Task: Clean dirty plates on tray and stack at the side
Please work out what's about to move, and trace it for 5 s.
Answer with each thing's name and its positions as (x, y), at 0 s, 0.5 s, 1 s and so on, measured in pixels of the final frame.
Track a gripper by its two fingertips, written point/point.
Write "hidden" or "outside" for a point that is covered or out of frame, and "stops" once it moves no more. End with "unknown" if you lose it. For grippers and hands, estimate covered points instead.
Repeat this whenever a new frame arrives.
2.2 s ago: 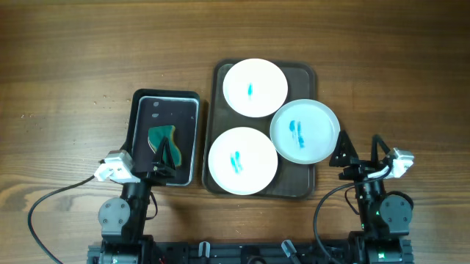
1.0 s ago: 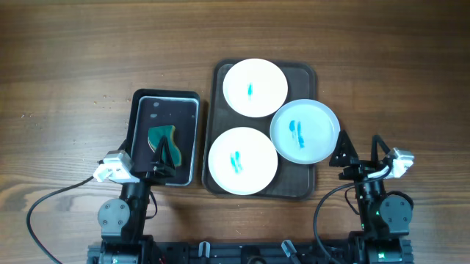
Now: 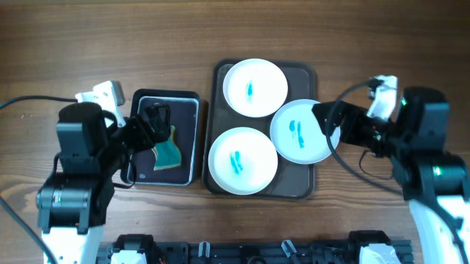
green and yellow sponge: (165, 147) (165, 148) (166, 149) (166, 152) (165, 154) (166, 155) (167, 151) (170, 141) (192, 132) (235, 143) (233, 146)
white plate: (242, 161) (242, 161) (242, 161) (242, 161) (242, 161) (242, 161) (242, 161) (242, 161) (243, 157) (244, 151) (242, 148)
robot's left gripper: (129, 117)/(166, 107) (151, 155)/(170, 143) (164, 157)/(171, 153) (154, 138)/(171, 130) (152, 145)/(168, 140) (153, 151)/(169, 145) (166, 151)/(166, 151) (162, 129)/(162, 129) (186, 124)/(187, 124) (238, 139)/(238, 139) (222, 140)/(222, 140)
robot's right gripper: (314, 107)/(344, 115) (266, 153)/(294, 148) (262, 151)/(291, 148) (261, 150)/(290, 147) (261, 149)/(290, 147) (279, 153)/(311, 156) (273, 165)/(298, 169) (271, 170)/(282, 171) (275, 155)/(275, 155) (276, 152)/(277, 152) (274, 151)/(275, 152)

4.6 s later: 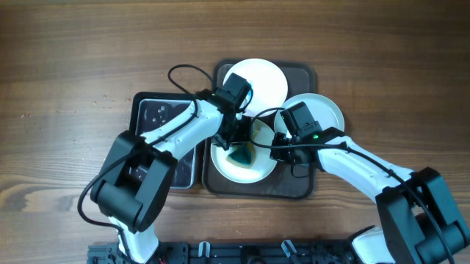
green and yellow sponge: (243, 147) (230, 145) (243, 151) (238, 153) (244, 151) (250, 150) (244, 146) (232, 140) (239, 145) (246, 150) (213, 151)
robot's left gripper: (244, 143)/(244, 143) (226, 139)/(226, 139) (260, 146)/(261, 146) (233, 152)/(233, 152) (227, 139)/(227, 139) (251, 144)/(260, 143) (252, 149)/(253, 149) (228, 136)/(228, 136) (267, 148)/(267, 148) (240, 150)/(240, 150) (224, 137)/(224, 137)

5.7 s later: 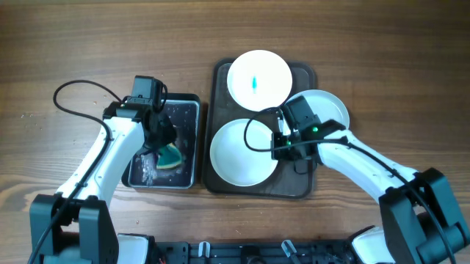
white plate: (244, 153) (233, 133) (182, 131) (179, 114) (176, 98) (177, 93) (175, 91) (173, 92) (174, 92) (207, 82) (263, 66)
robot's left gripper: (153, 144)/(168, 137) (114, 121)/(147, 101) (88, 135)/(120, 106) stops
robot's right gripper: (277, 151)/(277, 151) (266, 124)/(266, 124) (215, 117)/(215, 117) (202, 90)/(203, 89) (197, 91)/(197, 91) (199, 89)/(199, 89) (195, 85)/(195, 85) (189, 83)/(189, 83) (187, 79)/(187, 79) (196, 91)/(196, 91) (258, 71)/(258, 71)

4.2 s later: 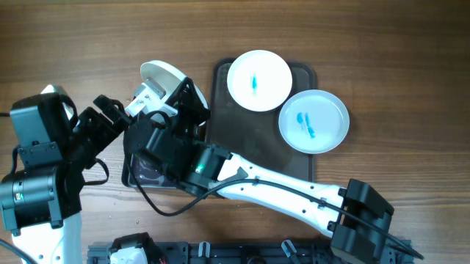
white plate: (174, 92) (229, 76) (285, 60) (344, 82) (377, 118) (374, 118) stops
pale blue plate: (314, 122) (314, 122) (314, 122) (313, 122) (312, 122) (310, 121) (307, 120) (289, 129) (260, 144) stops
robot's left gripper: (87, 134)/(119, 105) (87, 135)/(120, 106) (87, 135)/(120, 106) (87, 135)/(120, 106) (87, 135)/(120, 106) (87, 135)/(120, 106) (87, 135)/(120, 106) (87, 135)/(120, 106) (90, 130)/(122, 102) (153, 158)/(169, 148) (175, 159)/(175, 159)
robot's right gripper: (188, 80)/(188, 79) (200, 107)/(200, 107) (332, 61)/(332, 61) (416, 130)/(416, 130) (401, 142)/(401, 142) (361, 110)/(376, 118) (339, 119)/(341, 119) (317, 142)/(318, 142) (289, 142)/(300, 145) (291, 121)/(306, 122) (291, 122)/(306, 124)

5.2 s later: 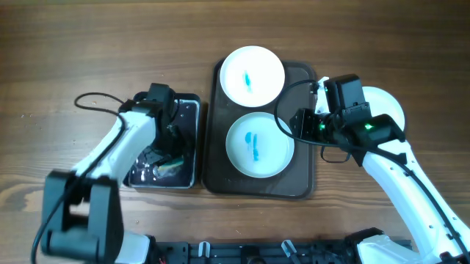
green and yellow sponge: (168, 155) (168, 153) (168, 152) (169, 152) (166, 157) (164, 131) (196, 124) (241, 130) (245, 136) (253, 139) (255, 140)
robot's left gripper: (169, 160)/(179, 155) (154, 144)/(166, 138) (149, 149)/(169, 140) (164, 146)/(166, 144) (162, 151)/(162, 151) (161, 122)/(161, 122) (186, 120)/(186, 120) (238, 122)/(238, 122) (247, 132)/(247, 132) (257, 129)/(257, 129) (268, 146)/(268, 146)
robot's right gripper: (291, 122)/(306, 124) (291, 122)/(306, 124) (292, 125)/(306, 127) (292, 125)/(306, 127) (302, 130)/(313, 132) (288, 137)/(299, 139) (287, 140)/(291, 140) stops

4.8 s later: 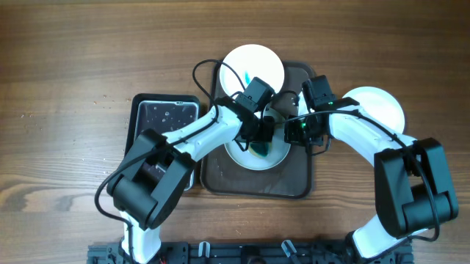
green and yellow sponge: (261, 141) (246, 139) (240, 137) (261, 142) (252, 143) (211, 135) (172, 142) (166, 155) (164, 151) stops
pale blue plate: (257, 138) (255, 137) (255, 136) (258, 136) (257, 136) (255, 136) (255, 136) (251, 131) (216, 124) (180, 116) (173, 95)
robot's left gripper: (267, 138)/(267, 138) (244, 144)/(244, 144) (234, 129)/(235, 129) (272, 141)/(272, 141) (243, 142)/(243, 142) (228, 127)/(228, 127) (165, 142)/(166, 142) (143, 139)/(163, 129) (101, 137)/(131, 110) stops
robot's right gripper: (288, 140)/(288, 140) (287, 140)/(287, 140) (286, 141)/(286, 141) (289, 140)/(289, 140) (286, 140)/(287, 140) (286, 140)/(287, 140) (286, 140)/(286, 140) (291, 140)/(291, 140) (243, 123)/(243, 123) (210, 99)/(210, 99) (205, 89)/(205, 89)

